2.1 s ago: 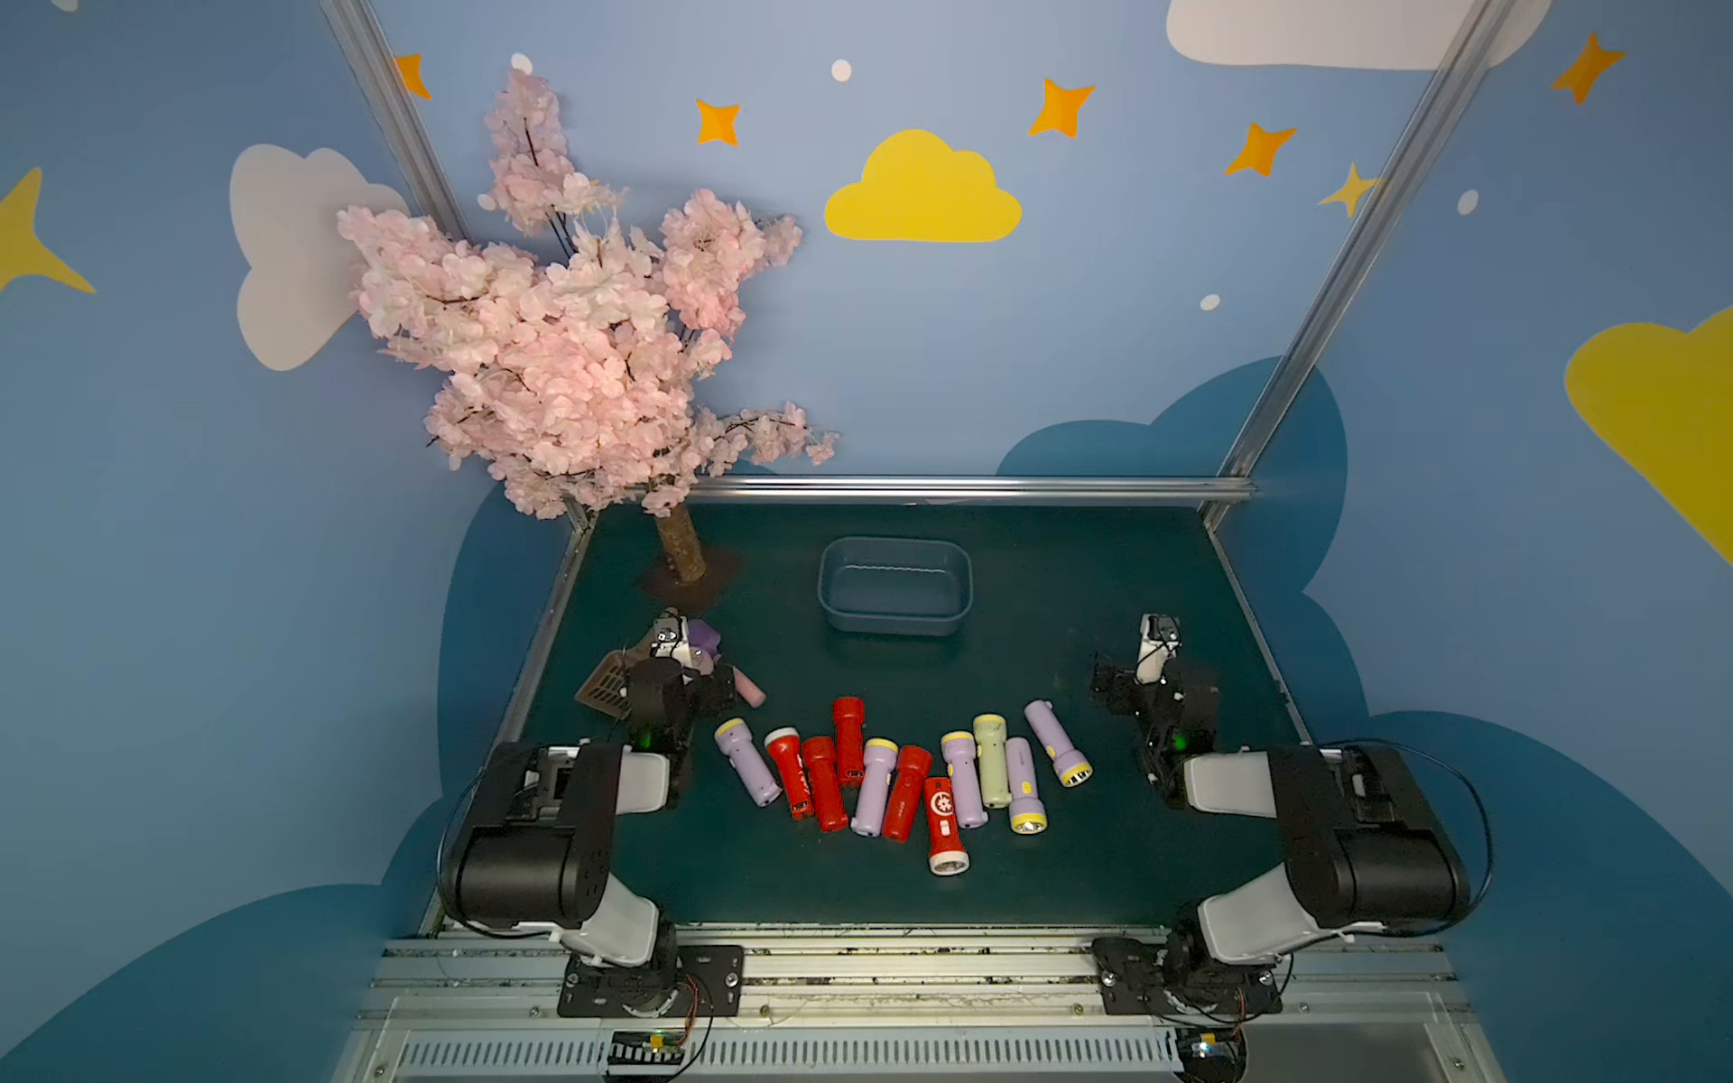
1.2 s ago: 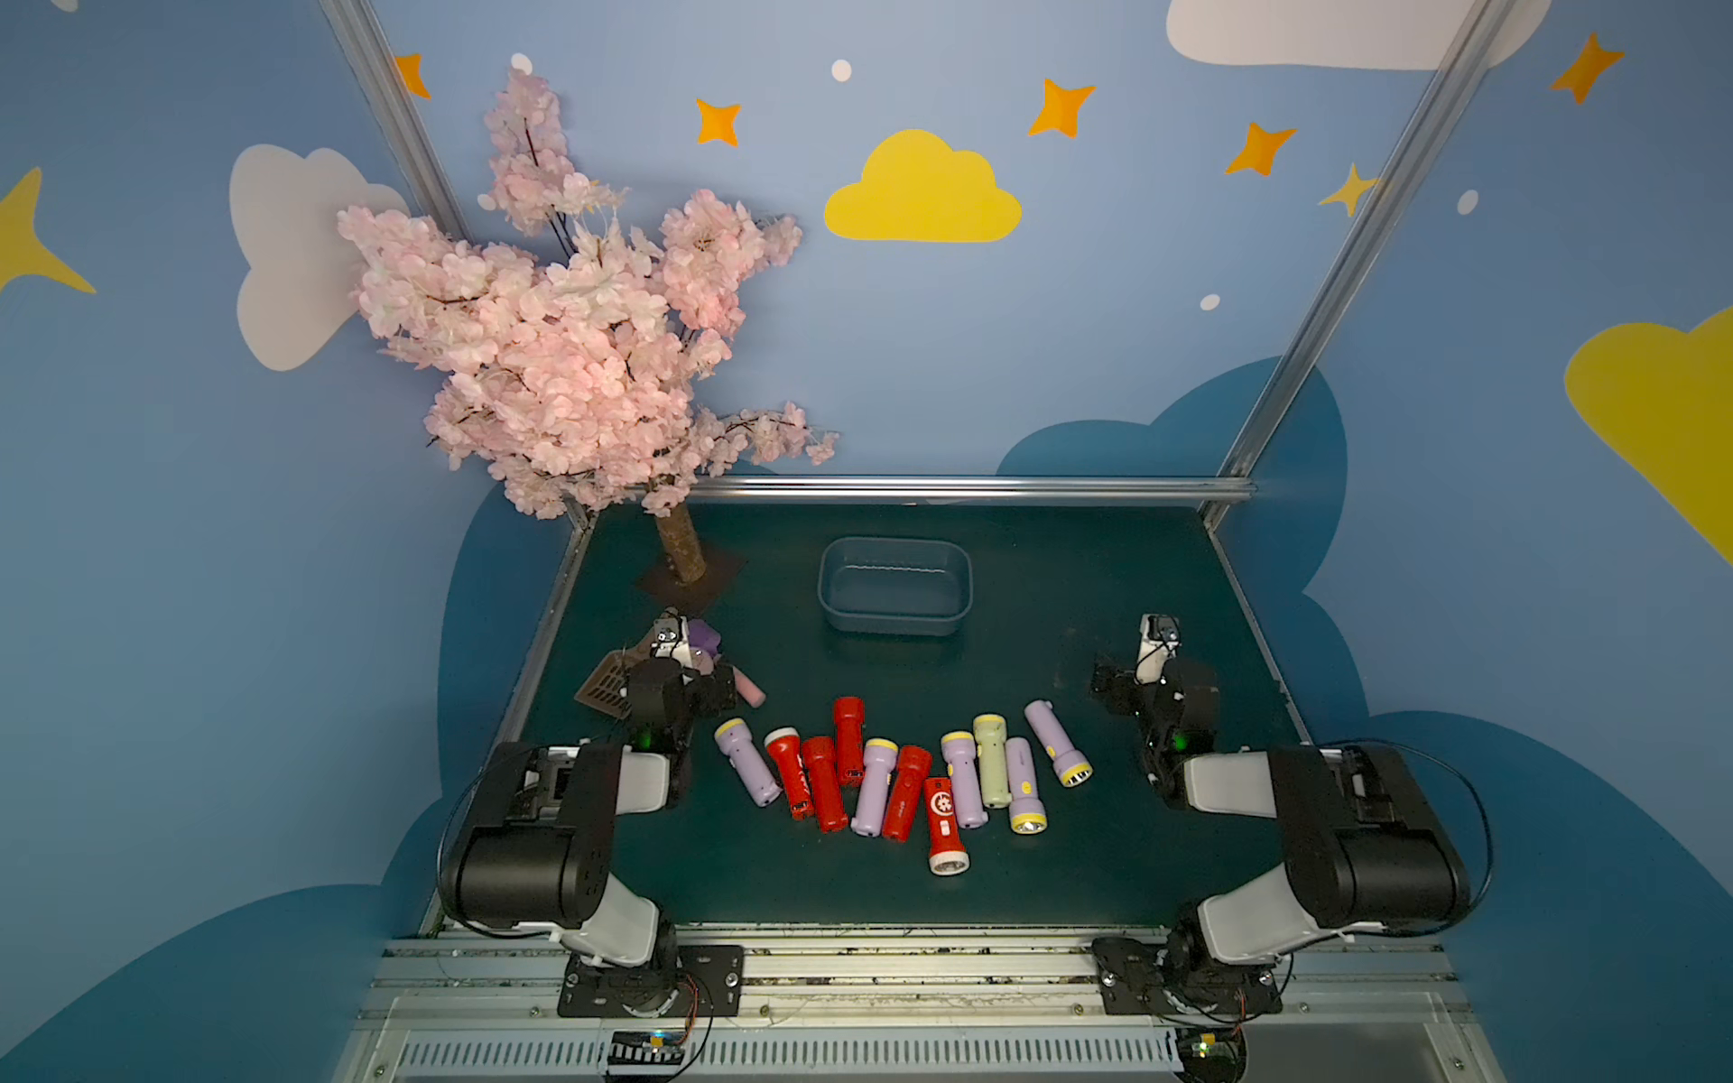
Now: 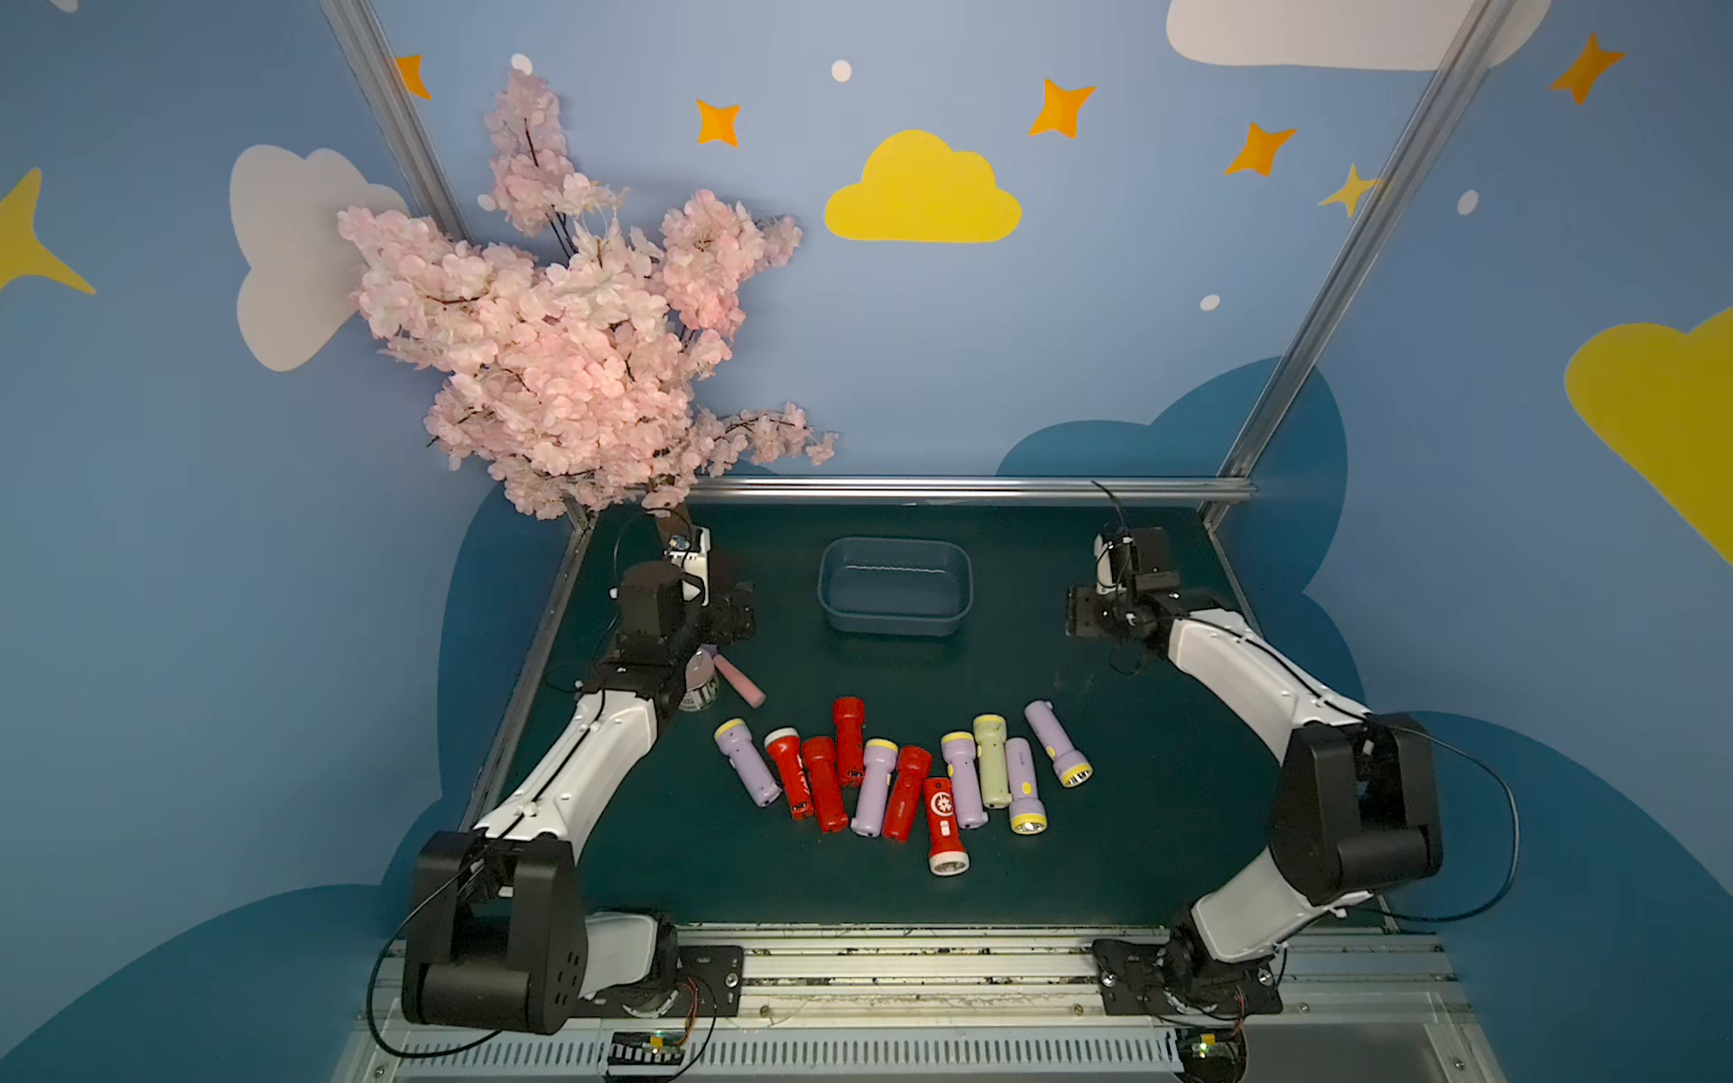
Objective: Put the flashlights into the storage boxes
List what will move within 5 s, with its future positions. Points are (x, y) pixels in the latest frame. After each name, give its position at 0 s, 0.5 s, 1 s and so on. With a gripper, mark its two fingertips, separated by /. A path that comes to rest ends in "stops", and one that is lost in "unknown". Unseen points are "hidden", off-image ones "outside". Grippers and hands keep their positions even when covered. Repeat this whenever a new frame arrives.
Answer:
purple flashlight with yellow rim: (1059, 745) (1059, 745) (1059, 745) (1052, 712) (1043, 671) (1015, 636) (987, 601) (959, 566) (944, 559) (954, 567) (957, 575)
left gripper: (755, 593)/(750, 634) (816, 613)/(811, 654) (836, 620)/(830, 663) (844, 619)/(839, 661) (850, 617)/(845, 658) (858, 615)/(853, 654) (866, 612)/(861, 651) (875, 609)/(869, 647) (864, 609)/(858, 646) (854, 609)/(848, 640) (857, 608)/(851, 629)
right gripper: (1067, 601)/(1080, 636) (1044, 680)/(1080, 702) (1035, 733)/(1078, 734) (1032, 709)/(1068, 704) (1026, 669)/(1059, 666) (999, 634)/(1031, 632) (972, 600)/(1003, 597) (945, 566)/(975, 563) (931, 559)/(961, 557) (940, 567)/(970, 564) (943, 574)/(973, 571)

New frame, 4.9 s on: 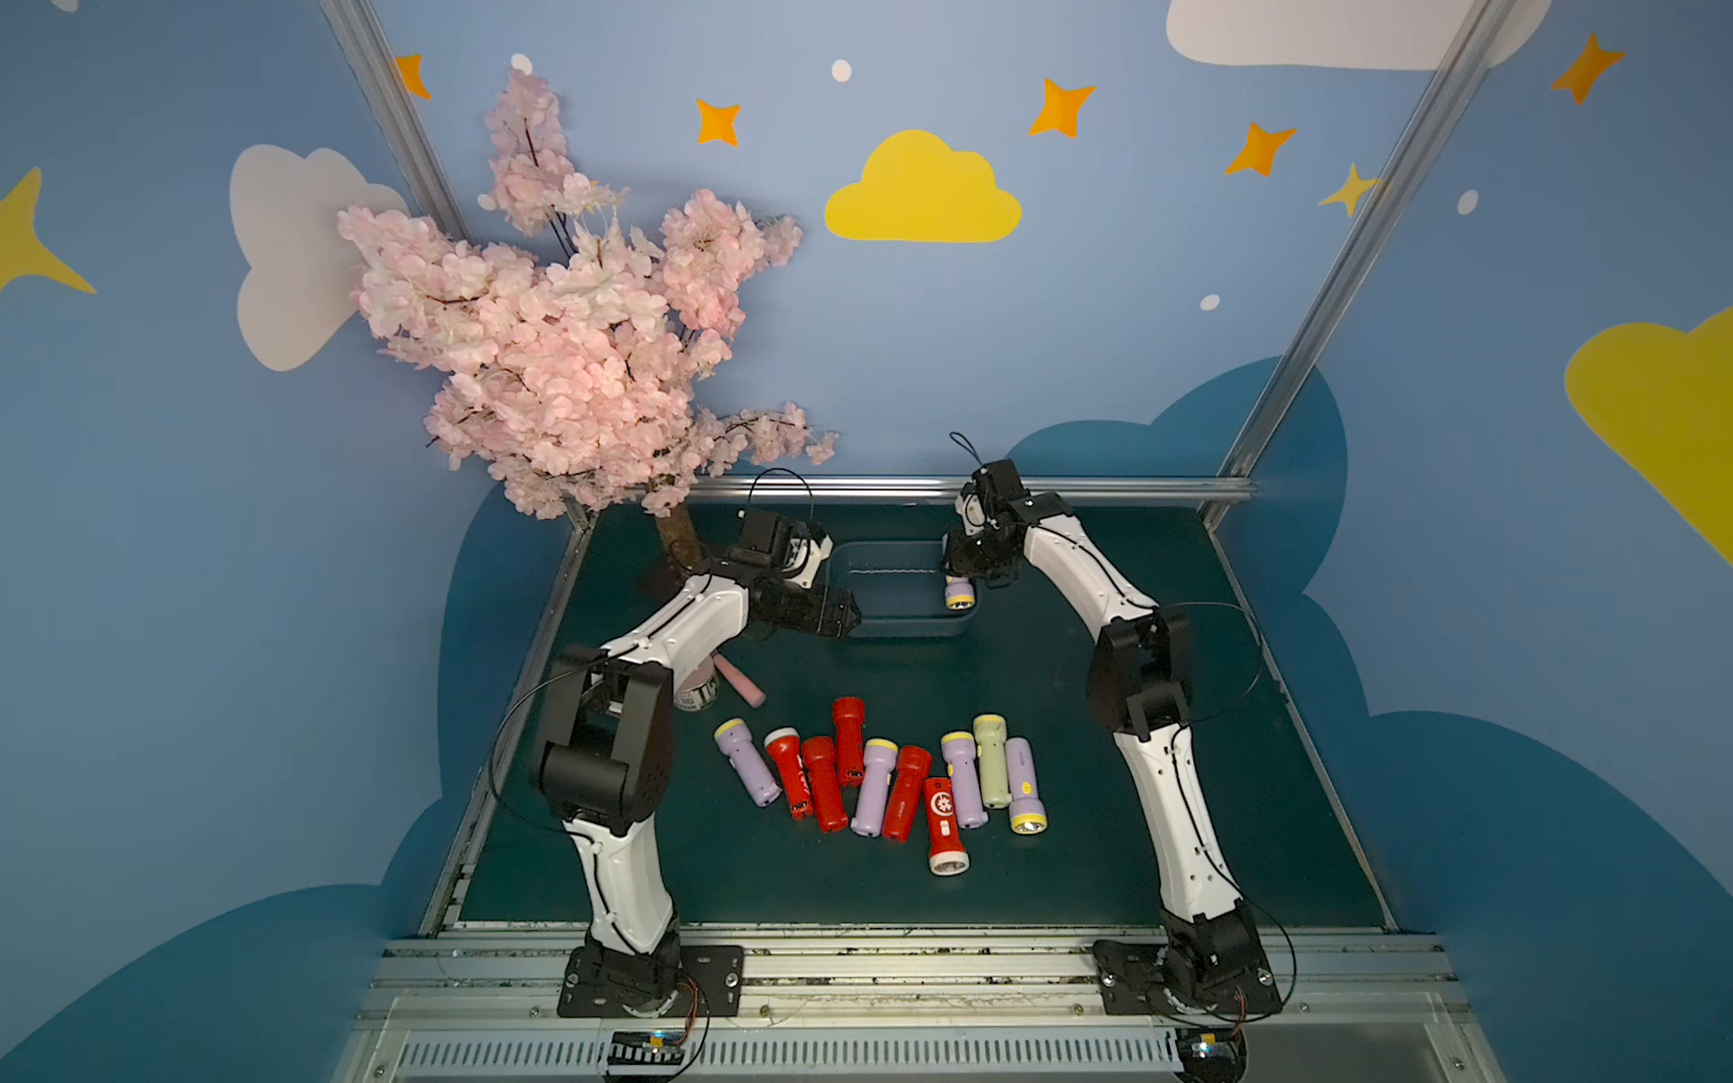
purple flashlight with yellow rim: (956, 571) (961, 587) (965, 600) (969, 612) stops
purple flashlight with yellow rim: (1024, 785) (1024, 785) (1024, 785) (1024, 785) (1024, 785) (1024, 785) (1024, 785) (1024, 785) (1026, 775) (1017, 723) (994, 632)
blue storage box: (899, 588) (913, 597) (924, 603) stops
left gripper: (856, 609)/(850, 631) (862, 606)/(857, 625) (869, 606)/(863, 625) (877, 609)/(872, 628) (883, 609)/(875, 634) (904, 609)/(894, 644) (909, 618)/(897, 654) (915, 623)/(902, 658) (915, 622)/(901, 657) (910, 618)/(897, 654) (900, 613)/(889, 648)
right gripper: (942, 571)/(972, 569) (947, 585)/(977, 582) (950, 601)/(982, 596) (953, 615)/(988, 609) (967, 569)/(1010, 569) (1005, 653)/(1048, 653) (999, 745)/(1044, 742) (1008, 778)/(1047, 776) (1009, 772)/(1042, 770) (1001, 721)/(1034, 718) (978, 632)/(1010, 629)

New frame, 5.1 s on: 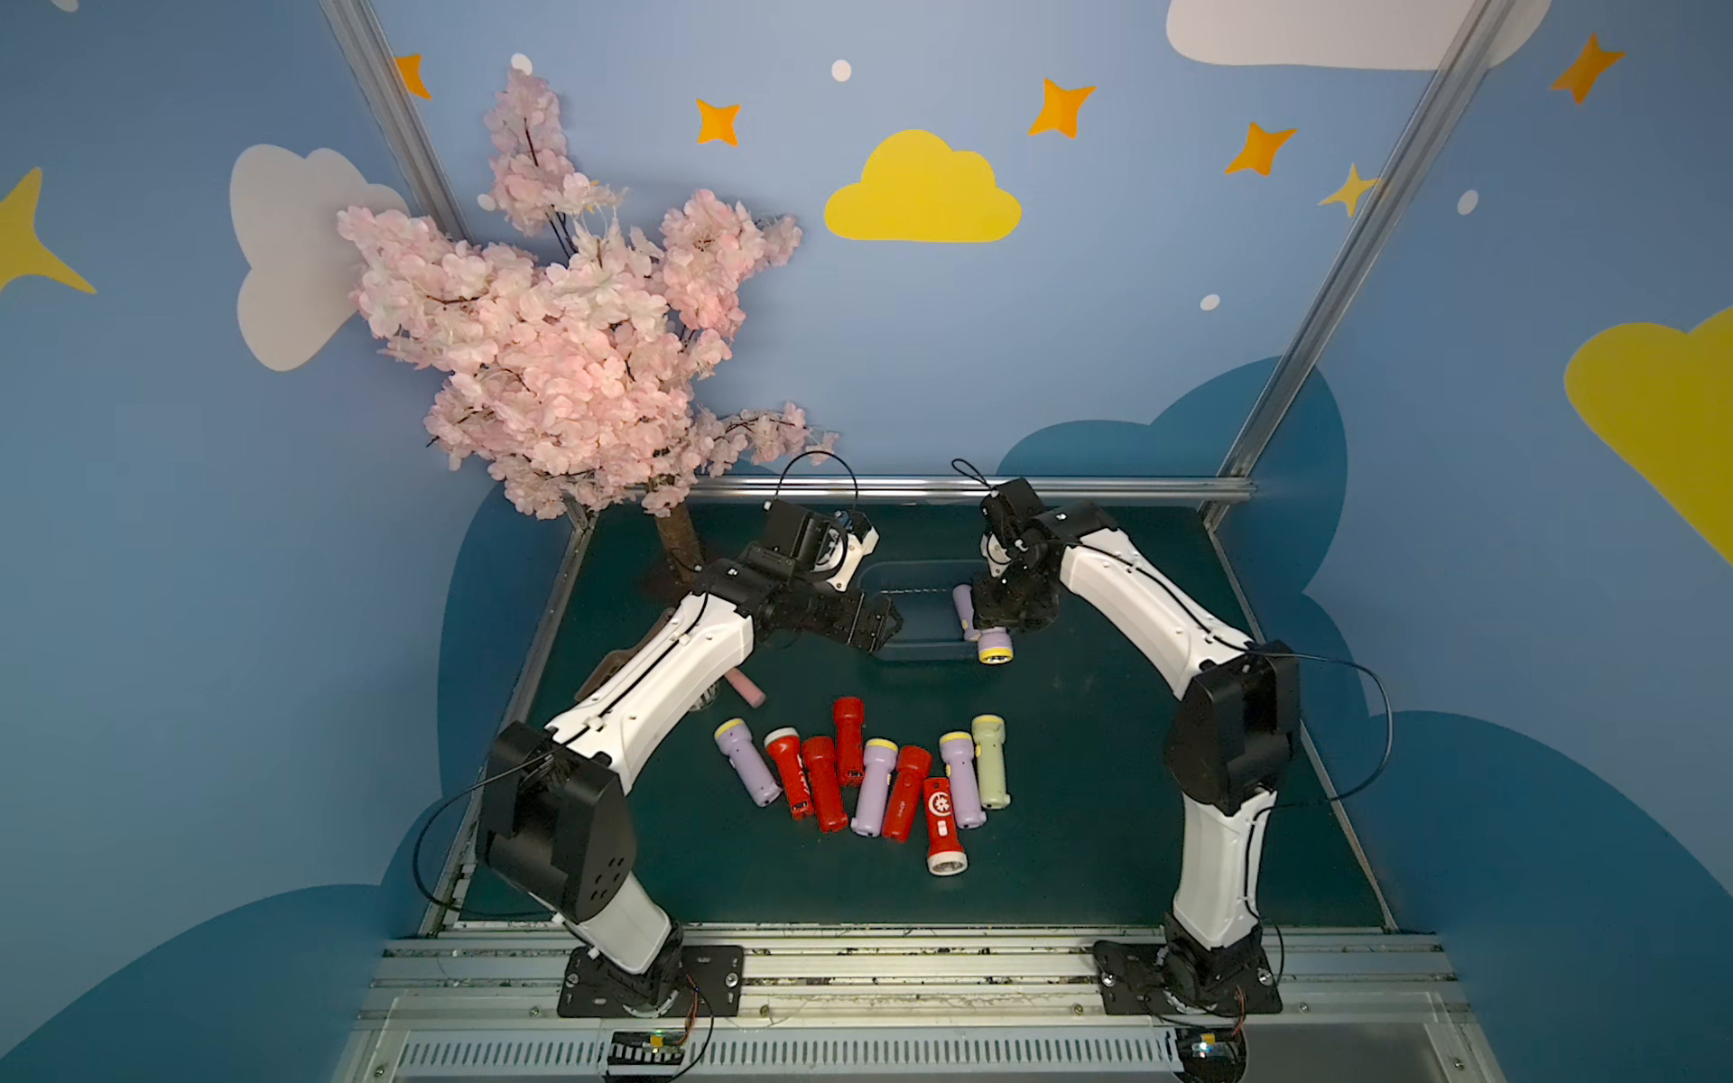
purple flashlight with yellow rim: (991, 620) (969, 592) (956, 601) stops
left gripper: (899, 612)/(888, 647) (877, 611)/(869, 649) (863, 606)/(858, 645) (861, 606)/(856, 647) (861, 606)/(856, 647) (866, 607)/(860, 647) (881, 611)/(873, 652) (913, 625)/(900, 665) stops
right gripper: (975, 620)/(1007, 617) (955, 592)/(985, 589) (943, 601)/(973, 598) (944, 610)/(975, 606) (940, 609)/(976, 604) (949, 592)/(990, 589) (976, 632)/(1017, 629) (985, 720)/(1026, 717) (977, 745)/(1018, 742) (976, 751)/(1010, 748) (977, 725)/(1010, 722)

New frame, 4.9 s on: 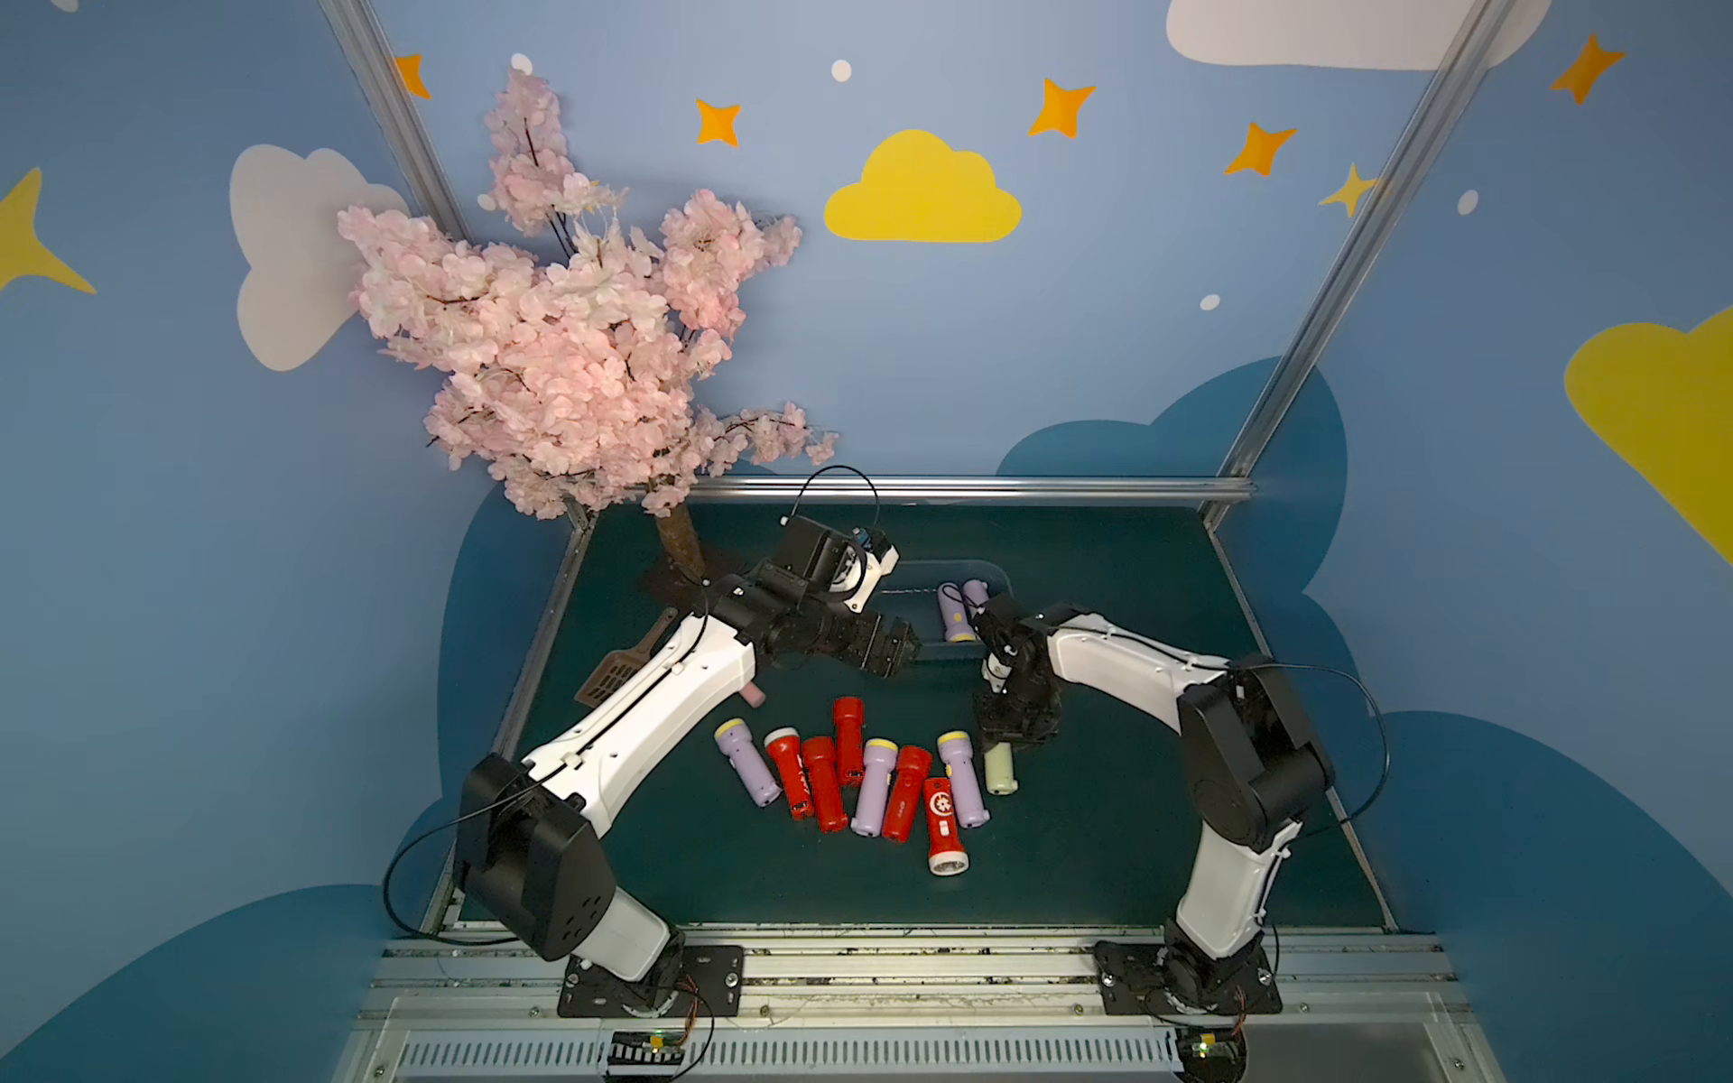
pale green flashlight: (996, 747) (975, 655) (959, 623) (943, 611) (922, 612) (896, 615) stops
left gripper: (918, 631)/(904, 674) (913, 628)/(899, 669) (894, 621)/(883, 663) (878, 615)/(867, 657) (869, 609)/(861, 653) (867, 612)/(857, 655) (878, 608)/(870, 649) (890, 599)/(882, 640) (881, 606)/(873, 649) (885, 550)/(877, 591) (895, 523)/(889, 563)
right gripper: (980, 736)/(1013, 734) (959, 650)/(991, 647) (943, 621)/(975, 618) (927, 611)/(959, 608) (918, 609)/(959, 604) (919, 607)/(959, 602) (928, 583)/(969, 583) (953, 634)/(994, 634) (956, 679)/(996, 679) (982, 708)/(1022, 711) (1014, 738)/(1054, 745)

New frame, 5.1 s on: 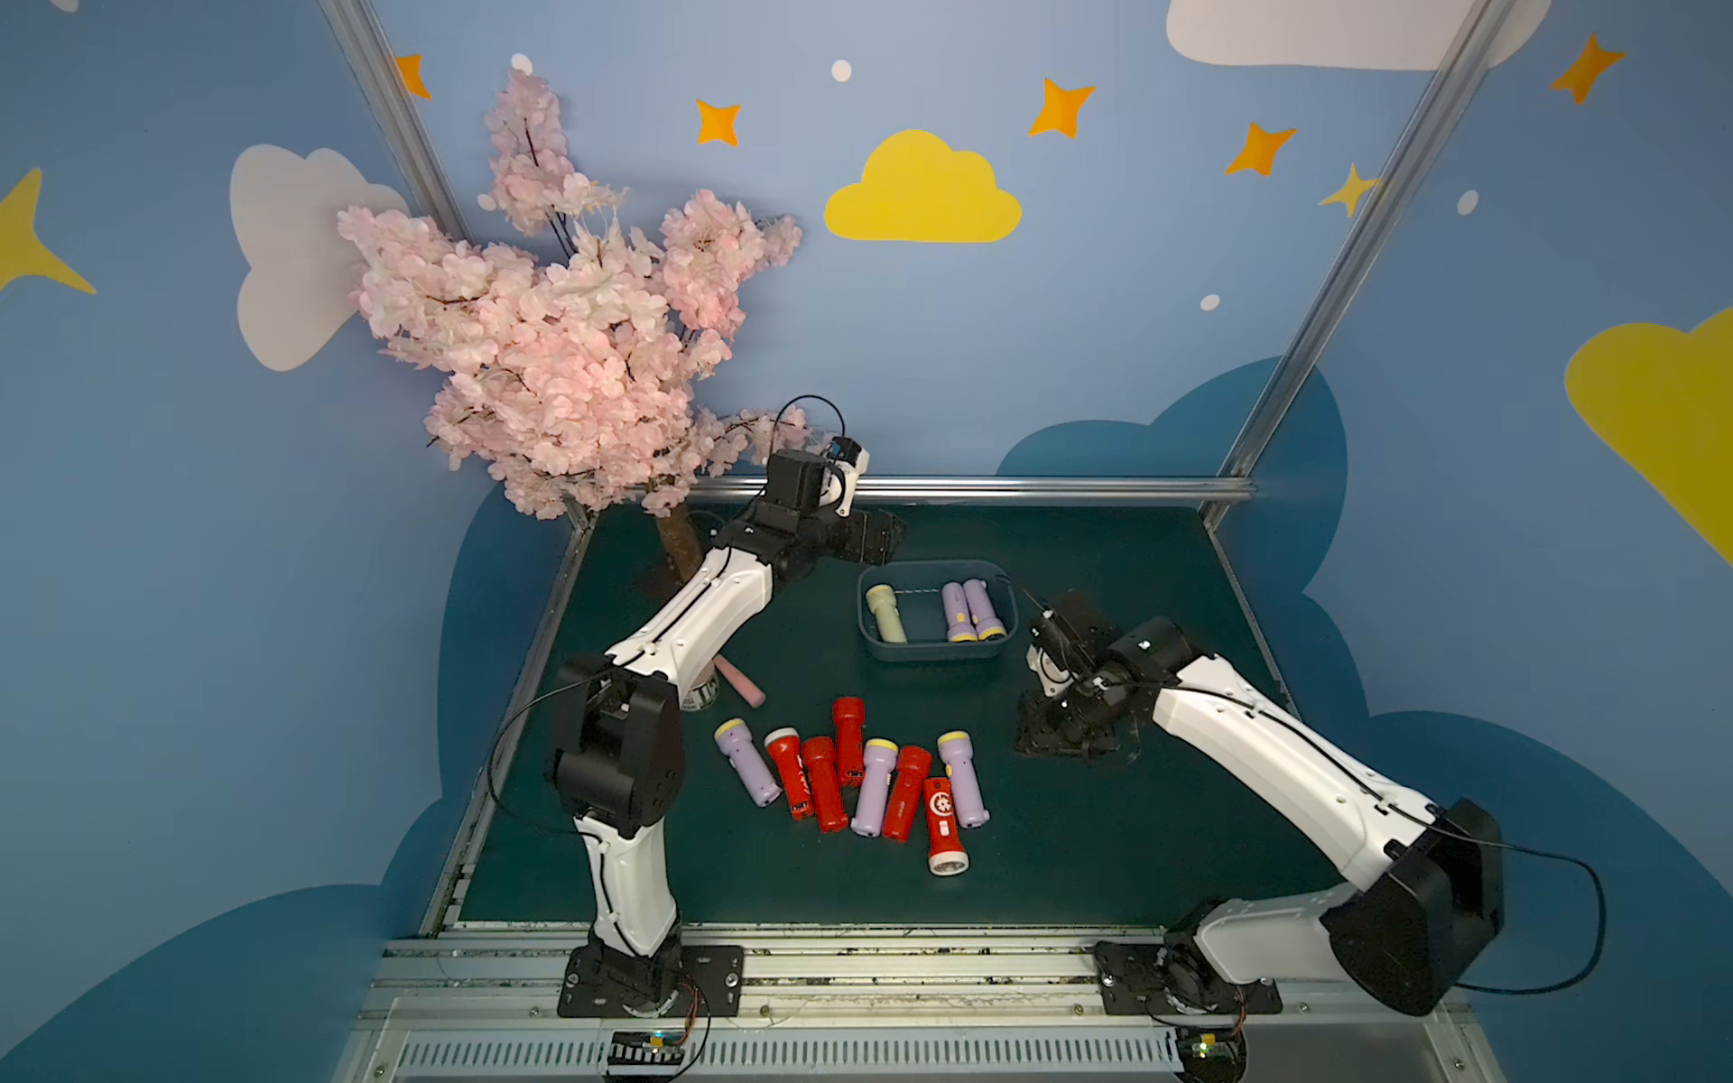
purple flashlight with yellow rim: (964, 780) (964, 780) (964, 780) (964, 780) (964, 780) (968, 767) (963, 707) (949, 620) (940, 599) (932, 608) (930, 612)
left gripper: (896, 520)/(891, 560) (910, 552)/(899, 596) (875, 625)/(864, 671) (837, 620)/(826, 669) (826, 609)/(818, 658) (826, 604)/(818, 654) stops
right gripper: (1018, 742)/(1059, 750) (1002, 753)/(1043, 758) (975, 780)/(1015, 780) (948, 780)/(988, 772) (948, 782)/(986, 774) (951, 773)/(987, 762) (949, 713)/(983, 703) (937, 627)/(969, 619) (926, 605)/(959, 599) stops

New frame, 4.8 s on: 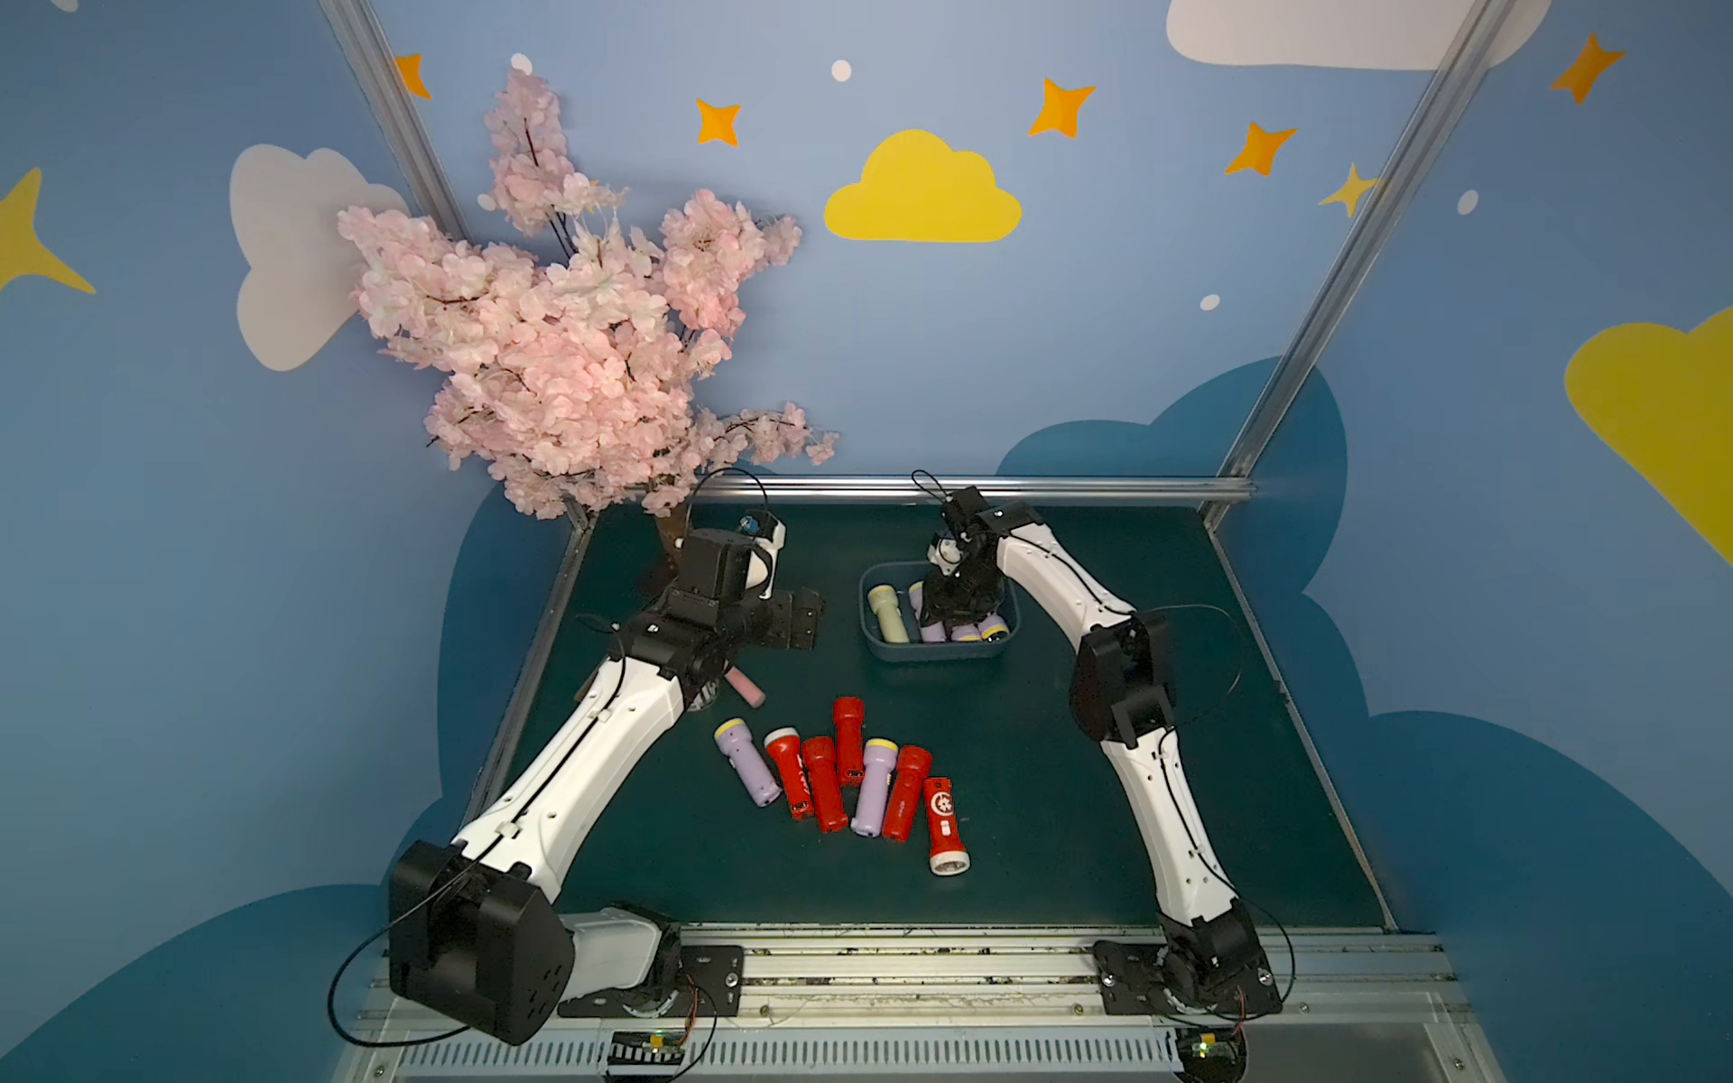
red flashlight with white logo: (945, 826) (945, 826) (945, 826) (945, 826) (945, 826) (945, 826) (951, 826) (968, 808) (971, 739) (950, 631) (953, 598)
left gripper: (820, 596)/(815, 644) (820, 596)/(815, 644) (820, 608)/(815, 657) (820, 623)/(815, 671) (818, 688)/(812, 742) (812, 693)/(807, 747) (818, 685)/(815, 737) (826, 674)/(823, 726) (837, 660)/(831, 711) (837, 642)/(829, 690) (834, 609)/(826, 655)
right gripper: (918, 615)/(956, 609) (927, 598)/(965, 595) (935, 663)/(974, 660) (942, 742)/(983, 736) (929, 788)/(969, 780) (926, 799)/(967, 793) (930, 803)/(967, 795) (944, 787)/(980, 779) (950, 721)/(985, 713) (931, 617)/(967, 609) (934, 585)/(972, 579)

